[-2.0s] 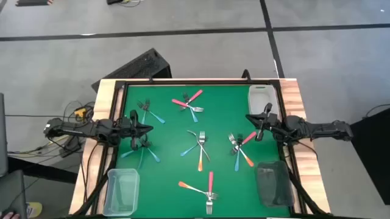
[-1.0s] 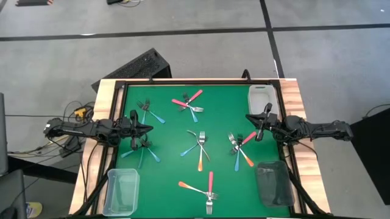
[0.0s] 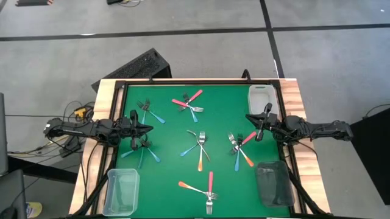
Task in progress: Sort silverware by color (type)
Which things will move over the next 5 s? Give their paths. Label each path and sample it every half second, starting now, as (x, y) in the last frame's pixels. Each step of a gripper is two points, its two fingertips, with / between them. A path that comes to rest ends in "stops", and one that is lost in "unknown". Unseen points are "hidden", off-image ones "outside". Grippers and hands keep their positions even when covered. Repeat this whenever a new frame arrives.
pink-handled fork: (244, 142) (244, 142) (244, 142) (244, 142) (244, 142) (244, 142) (244, 142) hidden (243, 144) (239, 141) (238, 129)
orange-handled fork: (241, 150) (241, 150) (241, 150) (241, 150) (241, 150) (241, 150) (241, 150) (241, 150) (240, 147) (234, 146) (228, 151)
robot's left gripper: (153, 128)/(153, 128) (152, 122)/(152, 122) (151, 106)/(152, 108) (157, 105)/(159, 107) (162, 103)/(163, 105) (165, 106)/(166, 108) (163, 103)/(165, 106) stops
robot's right gripper: (245, 117)/(246, 115) (247, 111)/(248, 110) (241, 117)/(243, 114) (242, 125)/(244, 122) (243, 142)/(244, 137) (246, 147)/(246, 140) (244, 143)/(244, 135) (244, 142)/(244, 134) (243, 143)/(243, 140) (238, 143)/(238, 141) (234, 127)/(235, 125)

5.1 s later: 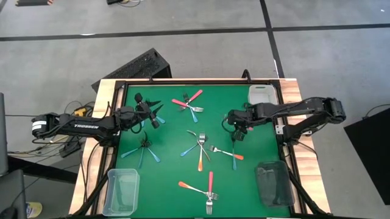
pink-handled fork: (238, 126) (248, 113) (254, 109) (261, 106) stops
orange-handled fork: (227, 153) (226, 153) (226, 153) (226, 153) (226, 153) (226, 153) (226, 153) (226, 153) (226, 153) (226, 153) (219, 144)
robot's left gripper: (161, 102)/(163, 104) (161, 102)/(163, 105) (161, 103)/(163, 106) (160, 103)/(162, 106) (164, 111)/(165, 114) (167, 120)/(168, 123) stops
robot's right gripper: (236, 124)/(237, 122) (246, 111)/(248, 109) (259, 98)/(262, 97) (253, 103)/(260, 99) (223, 117)/(228, 111) (218, 140)/(222, 134) (222, 151)/(225, 144) (221, 151)/(225, 145) (220, 152)/(223, 146) (222, 155)/(225, 150) (221, 147)/(221, 147)

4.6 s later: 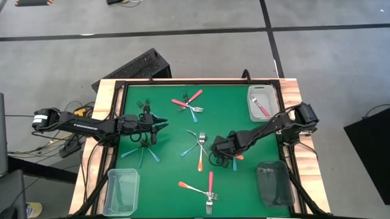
orange-handled fork: (226, 153) (217, 142) (205, 133) (185, 136) (182, 142) (181, 147) (180, 147) (175, 134) (158, 149) (141, 164) (125, 182)
robot's left gripper: (168, 121)/(168, 124) (167, 121)/(168, 124) (169, 122)/(170, 125) (169, 125)/(170, 129) (172, 130)/(170, 139) (180, 140)/(176, 149) (176, 147)/(176, 148) (174, 135)/(174, 135) (156, 129)/(156, 129) (138, 149)/(138, 149) (129, 170)/(129, 170)
robot's right gripper: (222, 154)/(224, 150) (219, 143)/(220, 143) (197, 126)/(197, 126) (183, 135)/(183, 134) (180, 144)/(180, 143) (180, 148)/(180, 147) (181, 151)/(181, 150) (180, 136)/(181, 133) (187, 117)/(189, 113) (190, 112)/(191, 108) (189, 110)/(191, 107)

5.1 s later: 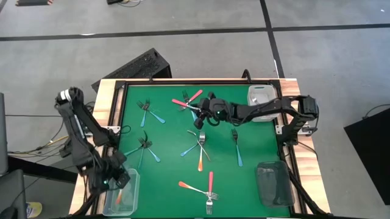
blue-handled black fork: (238, 148) (238, 148) (238, 148) (238, 148) (238, 148) (238, 148) (238, 148) (237, 148) (228, 144) (229, 123) (232, 103)
robot's left gripper: (127, 175)/(127, 175) (129, 171)/(131, 174) (144, 146)/(147, 152) (160, 134)/(162, 140) (172, 131)/(173, 137) (178, 131)/(178, 138) (175, 134)/(175, 140) (173, 128)/(174, 133) (172, 128)/(173, 134) (174, 120)/(176, 125) (175, 95)/(178, 100)
robot's right gripper: (189, 109)/(191, 105) (192, 109)/(196, 102) (209, 124)/(214, 117) (230, 138)/(236, 133) (234, 144)/(241, 140) (234, 143)/(241, 140) (233, 146)/(239, 143) (233, 148)/(236, 147) (226, 145)/(227, 145) (226, 121)/(227, 120) (227, 99)/(228, 98)

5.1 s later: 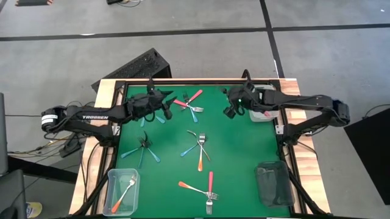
blue-handled black fork: (233, 99) (231, 96) (237, 118) (244, 139) (250, 158) (258, 166) (265, 174) (271, 180) stops
robot's left gripper: (174, 92)/(177, 97) (173, 92)/(176, 96) (172, 97)/(175, 101) (178, 109)/(180, 114) (179, 122)/(180, 128) (178, 120)/(179, 125) (177, 119)/(179, 124) (177, 117)/(179, 123) (177, 117)/(179, 123) (177, 120)/(179, 125) (171, 123)/(173, 128)
robot's right gripper: (228, 97)/(228, 96) (222, 96)/(223, 95) (223, 112)/(223, 111) (235, 139)/(236, 138) (250, 159)/(251, 159) (263, 171)/(264, 171) (274, 179)/(275, 179) (272, 179)/(275, 177) (253, 163)/(258, 160) (226, 133)/(231, 130) (207, 126)/(211, 121)

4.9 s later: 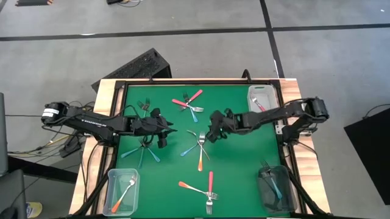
pink-handled fork: (187, 106) (187, 106) (187, 106) (187, 105) (187, 105) (187, 105) (188, 105) (189, 102) (190, 105) (194, 117) (196, 111)
blue-handled black fork: (191, 108) (191, 108) (191, 108) (191, 107) (191, 107) (191, 107) (191, 107) (193, 104) (195, 106) (199, 119) (202, 126)
robot's left gripper: (173, 124)/(174, 130) (172, 110)/(174, 115) (169, 106)/(172, 110) (164, 101)/(168, 105) (173, 98)/(175, 103) (180, 100)/(181, 104) (176, 100)/(177, 104) (177, 106)/(177, 108) (177, 112)/(177, 112) (185, 120)/(185, 120) (182, 111)/(183, 111)
robot's right gripper: (208, 127)/(212, 123) (206, 121)/(208, 117) (202, 121)/(203, 117) (197, 92)/(200, 89) (196, 99)/(198, 96) (205, 100)/(207, 97) (211, 105)/(213, 102) (211, 112)/(212, 109) (209, 119)/(211, 116) (201, 128)/(202, 125) (200, 117)/(202, 115)

